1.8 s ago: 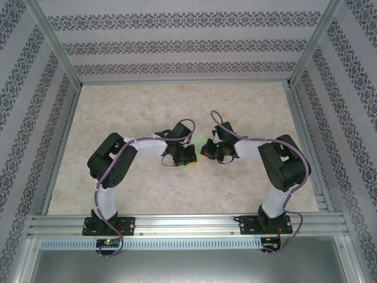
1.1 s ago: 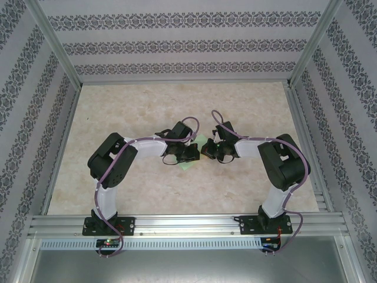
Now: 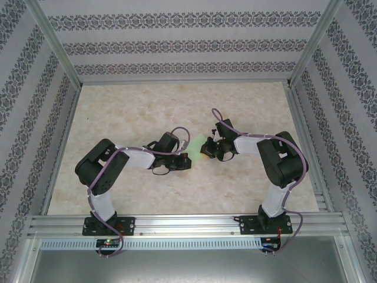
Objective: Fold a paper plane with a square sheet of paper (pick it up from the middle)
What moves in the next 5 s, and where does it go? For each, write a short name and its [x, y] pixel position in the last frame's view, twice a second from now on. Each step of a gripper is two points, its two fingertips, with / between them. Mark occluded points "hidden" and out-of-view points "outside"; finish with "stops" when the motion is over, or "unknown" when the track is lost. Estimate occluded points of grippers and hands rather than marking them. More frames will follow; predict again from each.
robot's left gripper: [191, 167]/[191, 167] [186, 172]/[186, 172] [191, 159]/[191, 159] [190, 164]/[190, 164] [188, 167]/[188, 167] [188, 167]/[188, 167] [188, 165]/[189, 165] [167, 141]/[174, 137] [144, 152]/[154, 146] [144, 153]/[154, 146] [147, 154]/[157, 147]
robot's right gripper: [202, 154]/[202, 154] [202, 154]/[202, 154] [202, 151]/[202, 151] [194, 150]/[194, 150] [194, 157]/[194, 157] [204, 149]/[204, 149] [215, 139]/[215, 139] [195, 141]/[199, 142] [173, 155]/[177, 155] [184, 167]/[188, 167] [195, 148]/[203, 149]

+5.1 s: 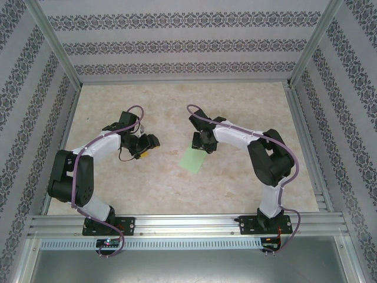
robot's left gripper: [148, 154]/[158, 147] [161, 161]/[171, 155] [169, 166]/[179, 161] [171, 169]/[182, 164] [175, 168]/[186, 164] [177, 168]/[188, 163] [179, 167]/[191, 162] [182, 162]/[193, 158] [183, 158]/[193, 155] [183, 158]/[192, 155] [188, 157]/[193, 155]
robot's right gripper: [196, 147]/[204, 149] [190, 145]/[198, 147] [187, 143]/[193, 145] [188, 145]/[193, 146] stops

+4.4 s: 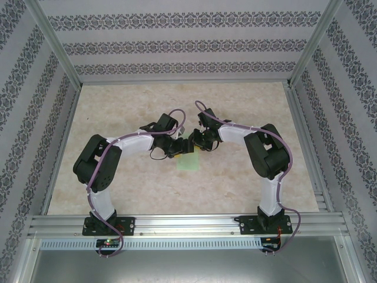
robot's left gripper: [183, 155]/[193, 152] [187, 158]/[192, 156] [189, 156]/[195, 153] [188, 158]/[196, 154] [190, 155]/[193, 154] stops
robot's right gripper: [190, 145]/[194, 147] [190, 145]/[194, 147] [190, 144]/[194, 146] [197, 139]/[202, 143] [197, 151]/[202, 154] [195, 153]/[196, 153] stops

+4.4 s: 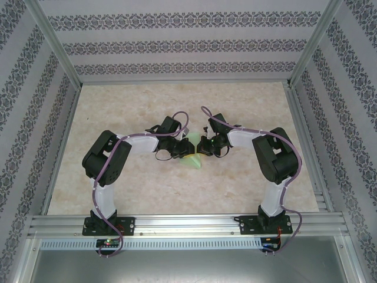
robot's left gripper: [193, 155]/[195, 154] [193, 156]/[195, 155] [191, 158]/[193, 157] [191, 158]/[192, 158] [190, 158]/[192, 158] [190, 159]/[191, 159] [190, 159]/[191, 159] [189, 158]/[191, 158] [188, 154]/[189, 154] [186, 155]/[188, 155] [183, 153]/[186, 152]

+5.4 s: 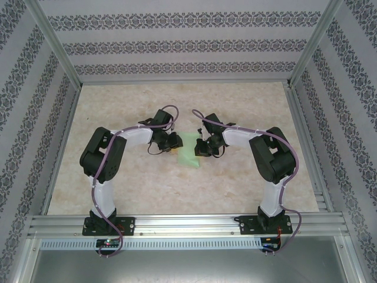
robot's left gripper: [177, 148]/[181, 147] [187, 149]/[188, 148] [188, 156]/[189, 156] stops
robot's right gripper: [197, 156]/[198, 156] [197, 156]/[197, 156] [197, 156]/[197, 156] [196, 158]/[198, 159] [194, 165]/[195, 165] [195, 168]/[197, 168] [195, 166]/[197, 166] [194, 165]/[195, 166] [198, 170]/[199, 171] [193, 161]/[193, 161] [196, 167]/[196, 167]

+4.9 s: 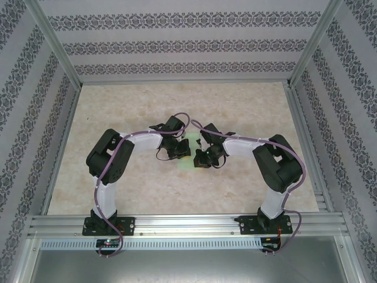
robot's left gripper: [188, 157]/[188, 157] [189, 157]/[189, 157] [192, 160]/[192, 160] [192, 161]/[192, 161] [191, 160]/[191, 160] [183, 153]/[183, 153] [177, 146]/[177, 146] [186, 149]/[186, 149] [184, 152]/[184, 152] stops
robot's right gripper: [195, 167]/[196, 167] [196, 167]/[196, 167] [196, 167]/[196, 167] [196, 167]/[196, 167] [196, 168]/[196, 168] [197, 168]/[197, 168] [197, 168]/[197, 168] [196, 168]/[196, 168] [196, 168]/[197, 168] [188, 157]/[188, 157] [189, 163]/[189, 163]

